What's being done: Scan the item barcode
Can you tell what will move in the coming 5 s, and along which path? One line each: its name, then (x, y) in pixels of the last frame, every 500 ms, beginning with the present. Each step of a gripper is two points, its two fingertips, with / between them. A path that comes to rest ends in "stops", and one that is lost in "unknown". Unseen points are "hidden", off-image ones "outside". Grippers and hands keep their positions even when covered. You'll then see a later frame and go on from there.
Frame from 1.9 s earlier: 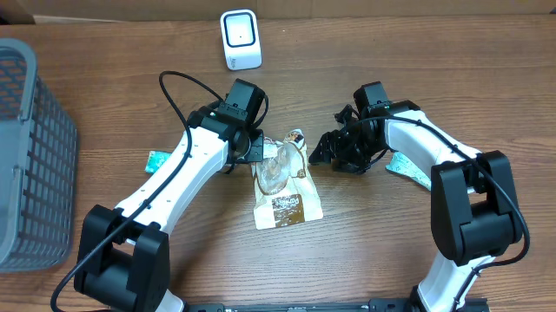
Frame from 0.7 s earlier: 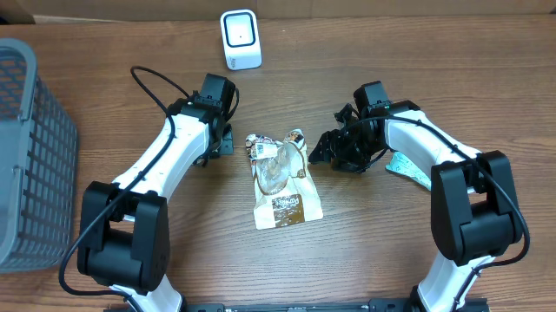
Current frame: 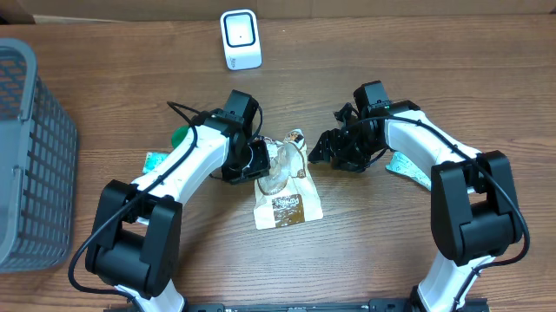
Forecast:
beige and brown snack pouch: (284, 180) (285, 181) (286, 181) (285, 181) (282, 180) (285, 173) (287, 167) (289, 157) (281, 105) (273, 54) (263, 17)
robot's left gripper: (261, 174)/(261, 174) (265, 189)/(265, 189) (266, 189)/(266, 189) (266, 189)/(266, 189) (264, 187)/(264, 187) (255, 135)/(255, 135) (172, 101)/(172, 101) (73, 110)/(112, 100) (55, 115)/(106, 102) stops
robot's right gripper: (311, 159)/(331, 164) (311, 160)/(331, 165) (296, 182)/(315, 186) (281, 183)/(293, 188) (286, 187)/(286, 187) (299, 182)/(299, 182) (297, 171)/(297, 171) (296, 172)/(297, 172) (292, 138)/(292, 137) (295, 118)/(295, 118) (277, 23)/(277, 23)

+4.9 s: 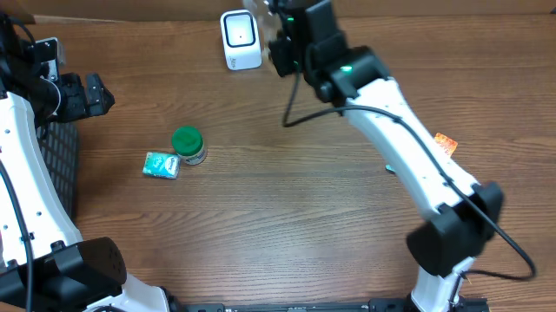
beige and brown snack pouch: (268, 16) (252, 19) (255, 24) (263, 25) (271, 25) (313, 58) (379, 114) (410, 146) (387, 152) (382, 153) (382, 153)
robot's right gripper: (281, 36)/(282, 36) (266, 21)/(266, 21) (271, 26)/(271, 26) (279, 25)/(279, 25) (281, 34)/(281, 33) (352, 63)/(352, 63) (390, 127)/(390, 127) (407, 151)/(410, 152) (404, 156)/(425, 165) (394, 121)/(417, 132) (319, 123)/(344, 126)

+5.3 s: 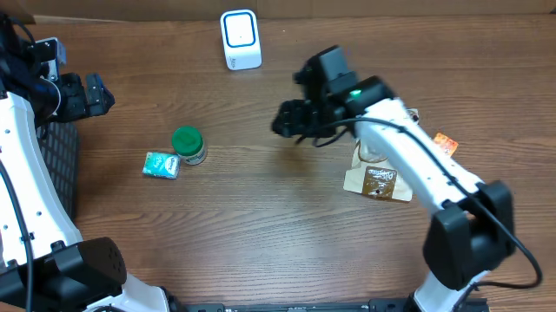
jar with green lid: (189, 145) (189, 145) (189, 145) (189, 145) (189, 145) (189, 145) (192, 144) (219, 148) (249, 158) hidden hidden
robot's left gripper: (55, 115)/(106, 102) (55, 115)/(106, 102) (40, 116)/(95, 105) (77, 104)/(120, 87) (140, 109)/(140, 109) (155, 138)/(155, 138) (166, 139)/(166, 139) (201, 134)/(201, 134) (240, 149)/(240, 149) (213, 123)/(213, 123) (153, 98)/(164, 94)
robot's right gripper: (270, 130)/(294, 129) (299, 144)/(326, 142) (324, 138)/(353, 139) (324, 138)/(356, 138) (323, 137)/(356, 138) (323, 138)/(357, 138) (323, 138)/(357, 138) (323, 139)/(357, 139) (323, 139)/(357, 139) (317, 141)/(347, 140) (238, 144)/(267, 135)

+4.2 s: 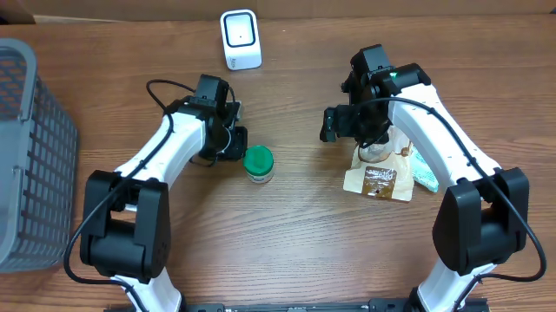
jar with green lid: (259, 164) hidden hidden hidden hidden hidden (290, 138) stops
robot's left gripper: (239, 153)/(239, 153) (188, 98)/(189, 98) (136, 102)/(157, 94) (126, 106)/(167, 90) stops
robot's right gripper: (323, 139)/(357, 139) (296, 141)/(326, 138) (210, 163)/(237, 152) (234, 183)/(261, 172) (273, 163)/(297, 150) (278, 126)/(310, 122) (274, 129)/(309, 116) (277, 138)/(306, 118) stops

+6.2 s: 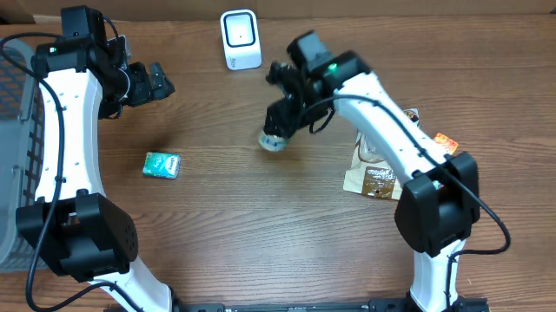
jar with green lid: (276, 133) (274, 112) (270, 89) (262, 59) (254, 29) (250, 19) (247, 15) (244, 11) (242, 7) (242, 5) (242, 10)
robot's right gripper: (269, 129)/(287, 119) (279, 91)/(285, 95) (279, 90)/(282, 95) (269, 104)/(284, 102) (253, 42)/(274, 25) (245, 22)/(260, 2) (247, 25)/(255, 4) (246, 23)/(253, 2) (242, 15)/outside (242, 14)/outside (242, 20)/outside

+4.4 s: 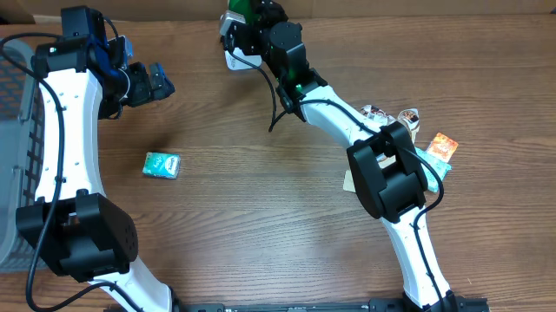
beige and brown snack pouch: (382, 153) (382, 153) (382, 153) (384, 154) (390, 154) (395, 155) stops
jar with green lid: (242, 4) (243, 9) (232, 41) (240, 92) (296, 113) (352, 133) (362, 137) stops
robot's left gripper: (126, 106)/(167, 91) (126, 106)/(167, 91) (126, 106)/(167, 91) (126, 106)/(167, 91) (126, 106)/(167, 91) (126, 106)/(167, 91) (126, 106)/(167, 91) (126, 106)/(167, 91) (126, 106)/(167, 91) (139, 112)/(178, 97) (139, 143)/(139, 142)
robot's right gripper: (241, 13)/outside (243, 16)/outside (225, 52)/(237, 29) (253, 132)/(268, 115) (330, 139)/(350, 129) (354, 138)/(375, 131) (348, 148)/(385, 138) (317, 89)/(353, 86) (309, 103)/(341, 99) stops

